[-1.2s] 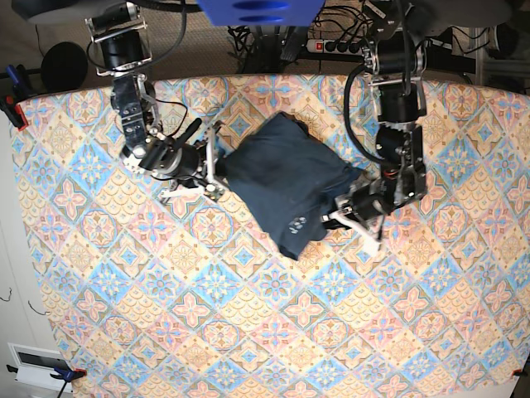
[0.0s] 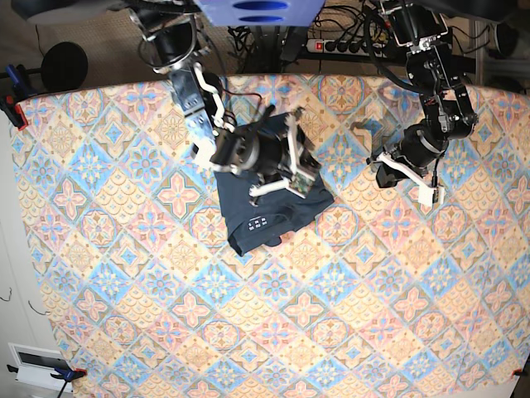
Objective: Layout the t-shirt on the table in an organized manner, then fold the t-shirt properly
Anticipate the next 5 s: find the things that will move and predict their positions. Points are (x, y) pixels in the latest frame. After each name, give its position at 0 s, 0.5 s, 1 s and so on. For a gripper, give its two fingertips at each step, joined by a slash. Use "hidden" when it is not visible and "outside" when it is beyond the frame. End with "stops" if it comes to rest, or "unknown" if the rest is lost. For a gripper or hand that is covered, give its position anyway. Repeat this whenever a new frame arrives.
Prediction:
dark navy t-shirt: (271, 184) (271, 183) (271, 182) (271, 182) (272, 182) (272, 182) (272, 182) (263, 185) (216, 196) (181, 201) (164, 202)
robot's left gripper: (380, 177)/(380, 177) (381, 162)/(380, 162) (375, 167)/(374, 167) stops
robot's right gripper: (307, 160)/(305, 162) (310, 154)/(309, 156) (314, 158)/(313, 159) (285, 142)/(284, 142) (287, 127)/(286, 128) (290, 159)/(290, 160) (305, 152)/(305, 152) (314, 157)/(313, 157) (246, 190)/(246, 190) (201, 205)/(201, 206) (210, 188)/(209, 189)

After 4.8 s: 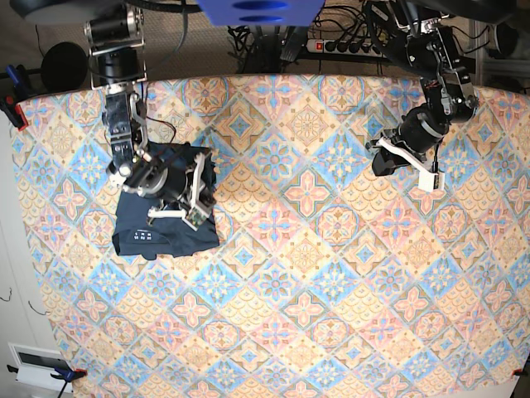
dark navy t-shirt: (166, 202) (161, 202) (157, 202) (153, 201) stops
robot's left gripper: (375, 165)/(375, 165) (376, 168)/(375, 168) (376, 168)/(375, 168) (376, 168)/(375, 168) (387, 169)/(386, 169) (426, 140)/(425, 141) (456, 61)/(456, 62) (439, 13)/(439, 14) (386, 10)/(385, 10) (346, 15)/(345, 15) (326, 19)/(325, 19)
robot's right gripper: (206, 200)/(206, 201) (208, 166)/(208, 166) (197, 160)/(196, 161) (189, 164)/(188, 164) (180, 149)/(180, 150) (148, 135)/(148, 136) (109, 72)/(109, 72) (116, 27)/(115, 27) (127, 17)/(127, 17) (161, 24)/(161, 24) (170, 26)/(170, 26)

